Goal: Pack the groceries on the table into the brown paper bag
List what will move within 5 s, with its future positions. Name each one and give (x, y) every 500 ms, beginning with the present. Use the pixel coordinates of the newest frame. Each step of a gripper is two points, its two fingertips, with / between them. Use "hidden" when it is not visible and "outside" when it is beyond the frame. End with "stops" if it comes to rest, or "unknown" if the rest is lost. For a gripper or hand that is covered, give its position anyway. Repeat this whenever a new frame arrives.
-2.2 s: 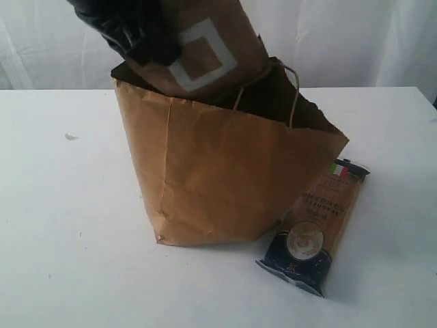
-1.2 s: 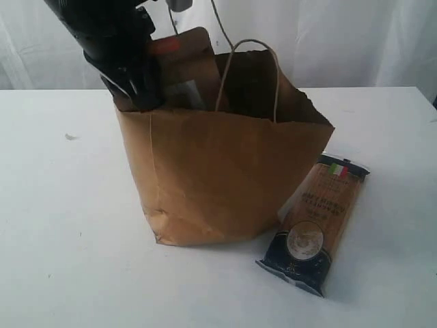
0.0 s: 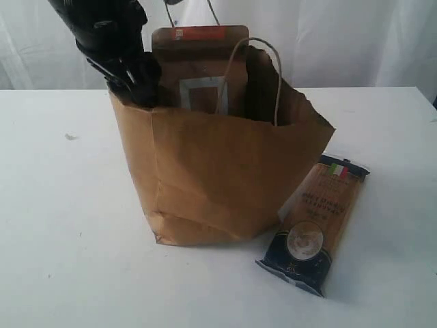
robot's left gripper: (126, 59)/(160, 98) (101, 24)/(141, 62) outside outside outside outside outside outside outside outside outside

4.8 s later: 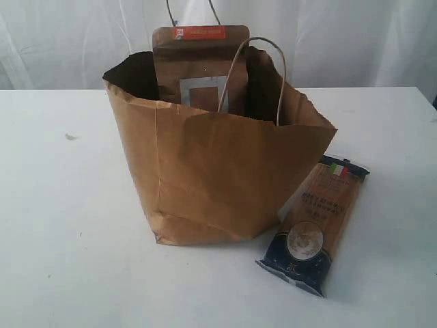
robot's right gripper: outside outside outside outside outside outside outside outside (368, 149)/(426, 170) (343, 146)/(393, 167) (332, 155)/(377, 173)

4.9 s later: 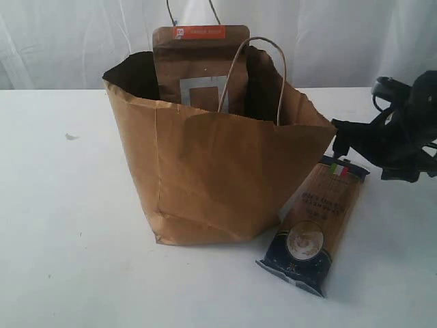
spaghetti packet: (316, 222) (316, 222) (360, 241) (382, 263) (384, 266) (385, 267) (388, 251) (390, 209) (386, 145) (379, 72) (372, 0)
robot's right gripper: (335, 156)/(381, 174) (317, 165)/(360, 179) (338, 193)/(363, 188) (338, 213)/(357, 207) (321, 219)/(365, 207) (333, 225)/(359, 217) (339, 199)/(362, 193) (356, 138)/(381, 131) (382, 89)/(412, 81) outside outside

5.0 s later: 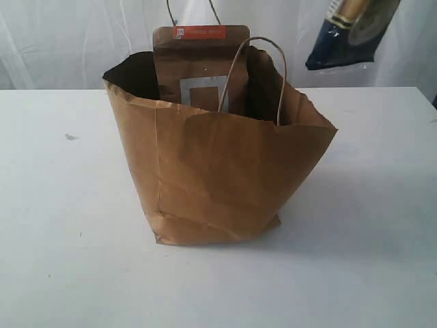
spaghetti packet: (372, 0) (306, 6) (259, 31) (262, 71) (259, 89) (246, 98) (212, 100) (202, 98) stops
robot's right gripper: outside outside outside outside (213, 1)/outside (194, 30)/(217, 21) (173, 49)/(212, 30) (173, 21)/(214, 3) outside outside (316, 59)/(316, 59)

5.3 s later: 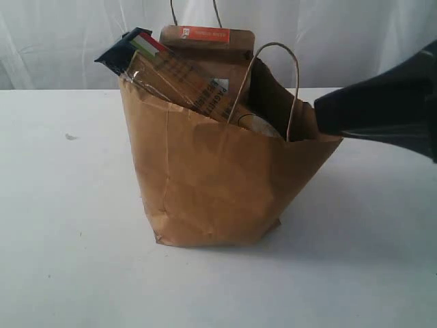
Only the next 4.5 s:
robot's right gripper: (318, 114)/(318, 114) (337, 156)/(337, 156) outside outside outside outside outside outside outside unknown

